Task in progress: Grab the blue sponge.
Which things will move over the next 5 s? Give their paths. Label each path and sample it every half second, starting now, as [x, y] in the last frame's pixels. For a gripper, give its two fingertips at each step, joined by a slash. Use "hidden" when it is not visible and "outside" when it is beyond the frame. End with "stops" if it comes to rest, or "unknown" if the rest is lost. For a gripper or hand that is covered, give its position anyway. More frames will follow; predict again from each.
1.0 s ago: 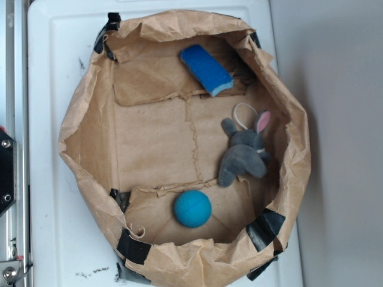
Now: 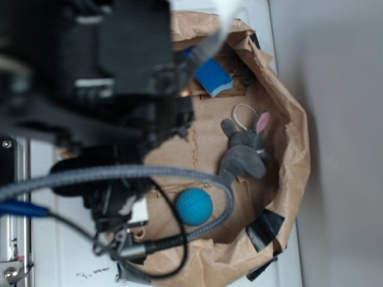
black robot gripper: [139, 210]/[150, 123] [143, 205]/[160, 123] [160, 154]/[230, 123] [172, 125]/[236, 107] [177, 129]/[234, 100] [182, 119]/[234, 89] [187, 109]/[234, 78] [193, 104]/[236, 71] [201, 114]/[241, 85] [197, 111]/[237, 83] [190, 117]/[230, 81]

